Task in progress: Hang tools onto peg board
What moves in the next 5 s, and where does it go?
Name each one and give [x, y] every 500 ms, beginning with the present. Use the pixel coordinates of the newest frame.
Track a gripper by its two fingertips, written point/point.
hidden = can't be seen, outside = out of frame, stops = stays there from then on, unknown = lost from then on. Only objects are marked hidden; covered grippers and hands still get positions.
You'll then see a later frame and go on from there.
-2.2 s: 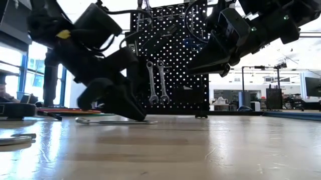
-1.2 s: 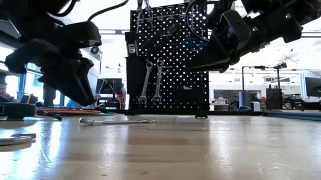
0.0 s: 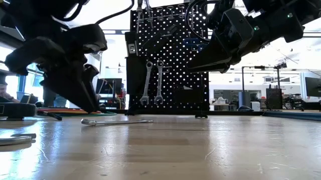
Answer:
silver combination wrench: [116, 122] [116, 122] [118, 120] [123, 118] [125, 118] [126, 118] [127, 120] [128, 122] [132, 120] stops
robot's left gripper: [99, 106]/[95, 107] [97, 109]/[92, 110] [99, 118]/[95, 120] [97, 128]/[93, 131] [99, 128]/[93, 131] [96, 130]/[88, 134] [97, 129]/[89, 133] [100, 128]/[92, 132] [105, 124]/[98, 128] [111, 101]/[105, 103] [105, 94]/[98, 94]
robot's right gripper: [187, 67]/[187, 71] [187, 66]/[187, 70] [187, 66]/[187, 70] [188, 64]/[187, 67] [174, 62]/[170, 64] [149, 101]/[146, 98] [151, 113]/[147, 110] [153, 126]/[150, 123] [156, 127]/[156, 127] [157, 126]/[157, 126] [160, 122]/[160, 122]

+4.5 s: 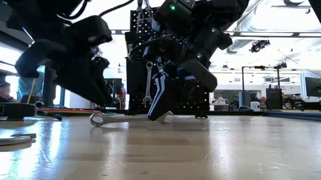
silver combination wrench: [132, 119] [134, 119] [136, 119] [137, 118] [140, 111] [148, 80] [157, 48] [164, 22] [165, 17] [165, 12] [166, 5]
robot's left gripper: [111, 101]/[105, 103] [105, 94]/[98, 94] [109, 117]/[103, 119] [108, 122]/[107, 122] [108, 117]/[108, 117] [117, 111]/[116, 110] [139, 60]/[138, 59] [142, 21]/[142, 20] [145, 13]/[145, 11] [150, 5]/[149, 2] [150, 3]/outside
robot's right gripper: [157, 126]/[157, 126] [160, 122]/[160, 122] [159, 122]/[159, 122] [159, 121]/[159, 121] [161, 124]/[159, 123] [162, 119]/[158, 111] [167, 71]/[166, 61] [177, 47]/[177, 37] [179, 40]/[180, 35] [178, 38]/[178, 35] [175, 37]/[175, 34]

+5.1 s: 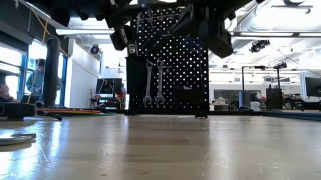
silver combination wrench: [166, 4] [171, 5] [168, 14] [165, 8] [164, 4] [162, 4] [161, 4] [161, 14] [160, 22] [160, 30] [160, 37]
robot's left gripper: [150, 1]/outside outside [151, 23]/[146, 11] [147, 22]/[146, 17] outside outside outside outside [152, 4]/[152, 4] [151, 9]/[151, 7] [137, 31]/[139, 29]
robot's right gripper: [175, 32]/[175, 31] [174, 36]/[175, 35] [168, 46]/[168, 46] [156, 33]/[156, 33] [149, 22]/[149, 22] [143, 12]/[143, 13] [144, 12]/[144, 15] [153, 28]/[153, 29] [157, 37]/[157, 37] [158, 42]/[158, 42] [171, 60]/[171, 60]

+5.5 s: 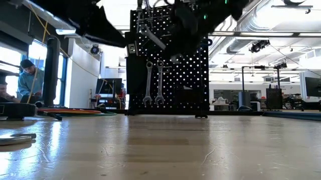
silver combination wrench: [160, 44] [161, 58] [161, 70] [160, 75] [160, 75] [162, 77] [159, 79] [154, 82] [149, 84] stops
large silver combination wrench: [14, 140] [14, 140] [14, 140] [14, 140] [14, 140] [14, 140] [14, 140] [14, 140] [18, 139] [36, 135] [54, 131]
robot's left gripper: [126, 42]/[128, 40] [124, 42]/[125, 39] [125, 43]/[124, 39] [125, 42]/[125, 37] [125, 43]/[124, 39] [124, 43]/[124, 39] [125, 43]/[124, 39] [112, 58]/[105, 51] [57, 87]/[28, 78] [47, 132]/[15, 143] [98, 121]/[90, 130]
robot's right gripper: [162, 56]/[162, 56] [161, 76]/[161, 76] [161, 82]/[161, 82] [161, 87]/[161, 87] [158, 84]/[158, 84] [162, 86]/[162, 86] [162, 86]/[163, 87] [161, 79]/[163, 81] [161, 73]/[163, 75] [171, 78]/[171, 80] [171, 78]/[172, 80]

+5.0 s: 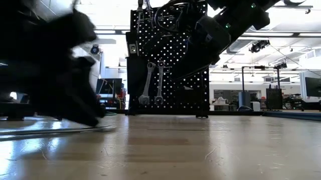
large silver combination wrench: [54, 131] [74, 127] [74, 127] [74, 127] [74, 127] [79, 123] [90, 121] [113, 122] [129, 123] [142, 120] [145, 120]
robot's left gripper: [98, 121]/[90, 130] [122, 95]/[120, 99] [76, 93]/[66, 95] [38, 111]/[26, 114] [35, 109]/[34, 109] [31, 127]/[31, 127] [54, 125]/[54, 125] [80, 122]/[80, 122] [95, 122]/[95, 122] [102, 137]/[102, 137] [103, 136]/[103, 136]
robot's right gripper: [171, 78]/[172, 80] [176, 81]/[176, 82] [176, 81]/[175, 81] [172, 78]/[172, 78] [172, 78]/[172, 78] [173, 78]/[172, 78] [159, 84]/[157, 84] [150, 86]/[146, 84] [148, 105]/[144, 103] [150, 127]/[145, 122] [164, 136]/[161, 134]

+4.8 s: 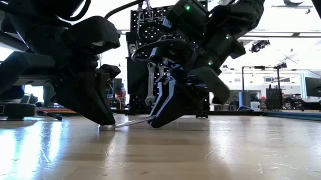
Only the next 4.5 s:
large silver combination wrench: [144, 120] [147, 120] [172, 118] [177, 118] [172, 113] [169, 111] [170, 110] [178, 93] [190, 57] [198, 32]
robot's left gripper: [101, 138]/[101, 138] [109, 121]/[109, 121] [119, 85]/[117, 85] [124, 84]/[123, 83] [132, 110]/[130, 111] [141, 116]/[140, 116] [140, 119]/[140, 119] [151, 105]/[151, 105] [170, 65]/[170, 63] [179, 33]/[179, 31]
robot's right gripper: [159, 133]/[155, 129] [163, 135]/[162, 135] [180, 124]/[180, 124] [186, 124]/[186, 124] [178, 120]/[178, 120] [173, 116]/[173, 116] [176, 118]/[175, 118] [187, 98]/[184, 96] [207, 61]/[201, 53] [208, 44]/[205, 32]

